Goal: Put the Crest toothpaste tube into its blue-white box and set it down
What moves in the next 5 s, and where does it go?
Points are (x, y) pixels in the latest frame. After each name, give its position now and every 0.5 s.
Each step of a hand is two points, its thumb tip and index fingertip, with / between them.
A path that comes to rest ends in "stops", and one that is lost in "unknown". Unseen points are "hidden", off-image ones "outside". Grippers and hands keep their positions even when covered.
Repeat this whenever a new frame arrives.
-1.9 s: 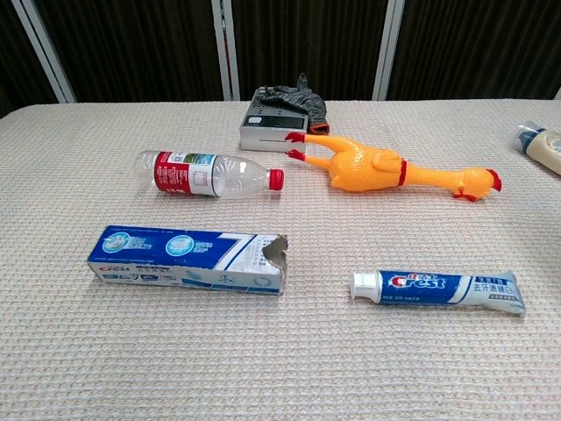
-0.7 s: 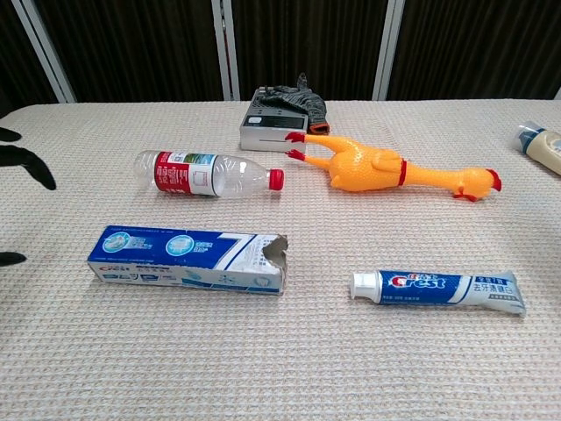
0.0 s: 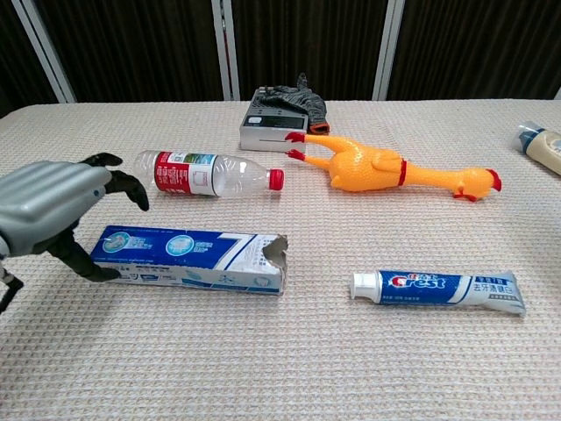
blue-white toothpaste box: (189, 260) (189, 260) (188, 265) (181, 258) (169, 238) (143, 199) (85, 62) (35, 8) (56, 37) (65, 54) (69, 66)
left robot hand: (118, 275)/(146, 208) (160, 282)/(184, 220) (167, 287)/(188, 233) (161, 275)/(175, 233) (152, 253)/(162, 216) (128, 216)/(134, 174) (75, 99)/(67, 46) outside (37, 81)/(22, 28) (37, 86)/(22, 34) (42, 97)/(28, 46)
right robot hand: outside outside outside outside outside outside (539, 256)/(506, 205) (475, 314)/(450, 269) (474, 310)/(458, 273) (475, 308)/(465, 277) (478, 312)/(468, 280)

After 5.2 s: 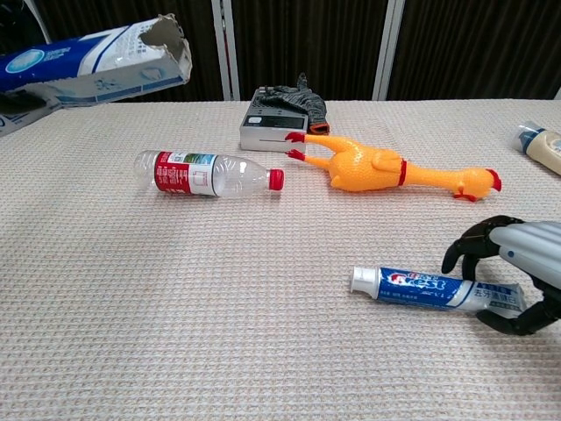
blue-white toothpaste box: (71, 72) (68, 81) (103, 86) (105, 128) (107, 191) (137, 203) (172, 223) (207, 215) (203, 218) (204, 211) (203, 210)
Crest toothpaste tube: (439, 291) (438, 289) (465, 238) (480, 108) (469, 2) (428, 0) (331, 2) (291, 2) (288, 3) (284, 16) (296, 35)
left robot hand: (45, 103)/(32, 51) (42, 111)/(33, 60) (88, 123)/(77, 68) (95, 170)/(86, 114) (93, 233)/(95, 181) (119, 241)/(124, 191) (149, 256)/(154, 209) (182, 251)/(186, 200) (180, 253)/(183, 204) (180, 249)/(183, 198) (178, 244)/(182, 195)
right robot hand: (479, 315)/(469, 281) (471, 304)/(474, 278) (483, 237)/(491, 209) outside outside outside outside outside outside outside outside

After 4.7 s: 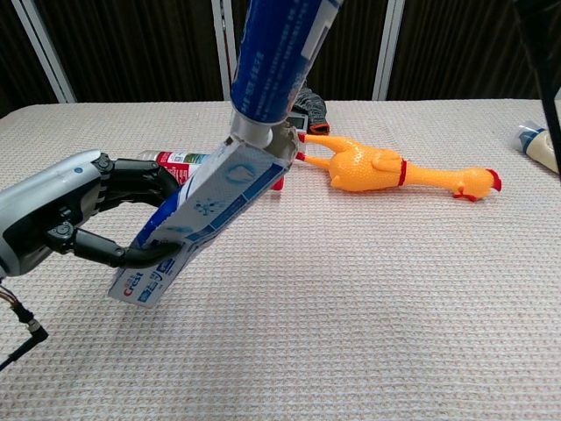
blue-white toothpaste box: (203, 211) (203, 209) (210, 191) (202, 177) (203, 152) (208, 125) (215, 114) (217, 118) (202, 114) (198, 112) (111, 83)
Crest toothpaste tube: (290, 22) (300, 44) (309, 63) (302, 63) (291, 48) (283, 48) (282, 54) (279, 64) (264, 62) (261, 61) hidden
left robot hand: (179, 247)/(183, 197) (178, 242)/(181, 193) (181, 218)/(181, 170) (171, 202)/(171, 160) (167, 183)/(167, 137) (174, 167)/(170, 120) (182, 162)/(175, 113) (182, 165)/(175, 115) (169, 162)/(161, 112) (167, 161)/(158, 111) (80, 139)/(105, 85)
right robot hand: outside outside outside outside outside outside (364, 0)/(351, 0) (352, 3)/(347, 0) (364, 6)/(360, 0) (417, 31)/(395, 0) (453, 49)/(419, 0)

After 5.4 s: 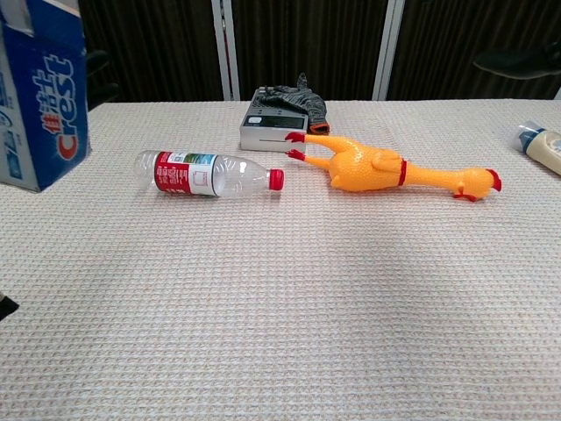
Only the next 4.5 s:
blue-white toothpaste box: (31, 57) (6, 61) (13, 69) (48, 104) (109, 179) (179, 207) (230, 221) (240, 244) (239, 253) (239, 253)
left robot hand: (0, 118)/(57, 61) (0, 127)/(43, 38) (0, 142)/(58, 49) (23, 156)/(60, 89) (95, 193)/(97, 151) (171, 216)/(171, 186) (221, 229)/(222, 200) (225, 247)/(238, 201) (151, 233)/(175, 169) outside
right robot hand: (475, 60)/(434, 0) (478, 79)/(431, 18) (490, 85)/(444, 27) (495, 97)/(447, 39) (508, 112)/(462, 56) (519, 119)/(473, 65) (528, 129)/(483, 75) (540, 143)/(494, 90) (556, 171)/(521, 121) outside

